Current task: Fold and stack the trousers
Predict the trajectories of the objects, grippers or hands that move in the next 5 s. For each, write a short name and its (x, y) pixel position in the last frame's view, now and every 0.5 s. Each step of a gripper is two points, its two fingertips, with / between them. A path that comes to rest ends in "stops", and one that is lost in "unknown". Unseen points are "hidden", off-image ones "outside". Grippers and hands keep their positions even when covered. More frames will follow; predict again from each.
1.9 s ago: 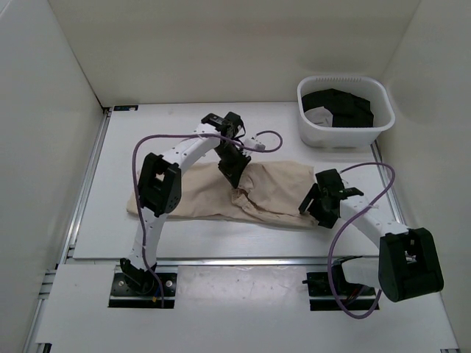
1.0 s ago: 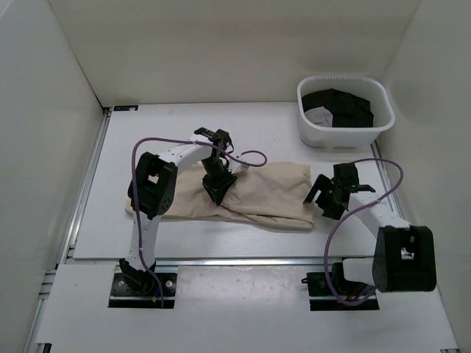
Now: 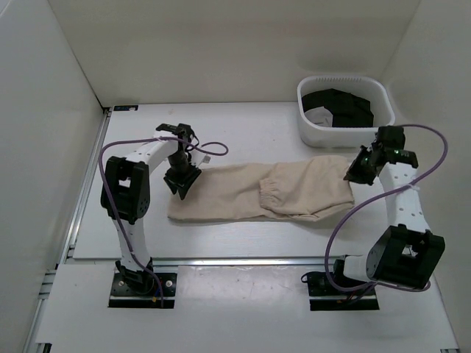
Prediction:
beige trousers: (266, 190) (282, 189) (268, 194) (266, 191) (266, 191) (266, 190) (265, 191) (262, 195) (262, 195) (262, 195) (264, 199)
robot's left gripper: (177, 194)/(184, 199) (193, 196)/(200, 200) (218, 200)/(218, 200) (210, 187)/(213, 188) (190, 156)/(199, 160) (222, 169)/(231, 176) (226, 177)/(226, 177) (217, 173)/(223, 178) (208, 183)/(217, 195) (215, 203)/(219, 210) (216, 218)/(216, 218)
robot's right gripper: (346, 178)/(346, 178) (296, 160)/(296, 160) (246, 183)/(246, 183) (219, 193)/(231, 189) (262, 172)/(280, 173) (299, 194)/(318, 202) (306, 220)/(306, 220) (299, 227)/(308, 232) (304, 164)/(319, 170) (301, 169)/(309, 172) (301, 168)/(301, 168)

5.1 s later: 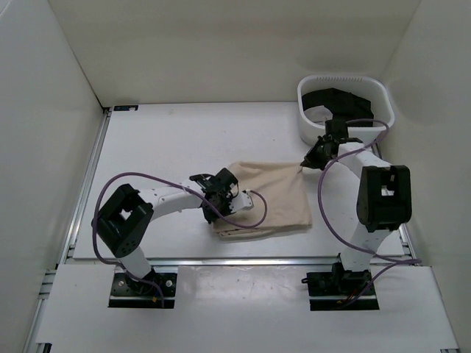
beige trousers: (264, 199) (266, 197) (262, 199) (260, 198) (254, 191) (246, 180) stops
robot's left gripper: (215, 220)/(215, 220) (216, 223)/(217, 223) (215, 175)/(222, 185) (222, 182)/(226, 186) (220, 171)/(220, 171) (214, 159)/(216, 162) (211, 156)/(213, 159) (211, 156)/(214, 159) (211, 155)/(213, 158) (202, 143)/(214, 156) (164, 106)/(185, 116)
robot's right gripper: (303, 164)/(303, 164) (300, 156)/(304, 160) (299, 160)/(317, 168) (297, 215)/(312, 222) (304, 219)/(304, 219) (299, 214)/(304, 217) (289, 192)/(302, 199) (287, 197)/(287, 197) (295, 200)/(295, 200) (292, 198)/(305, 206) (315, 171)/(335, 183)

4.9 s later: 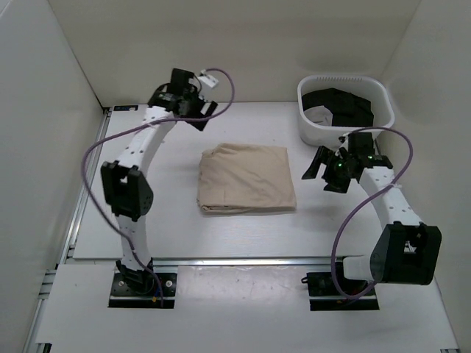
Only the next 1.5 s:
robot's left gripper: (186, 112)/(204, 124) (120, 165)/(143, 167) (113, 185)/(137, 183) (114, 186)/(138, 183)
robot's right gripper: (304, 178)/(323, 188) (338, 169)/(360, 183) (342, 168)/(364, 182) (343, 167)/(366, 182)

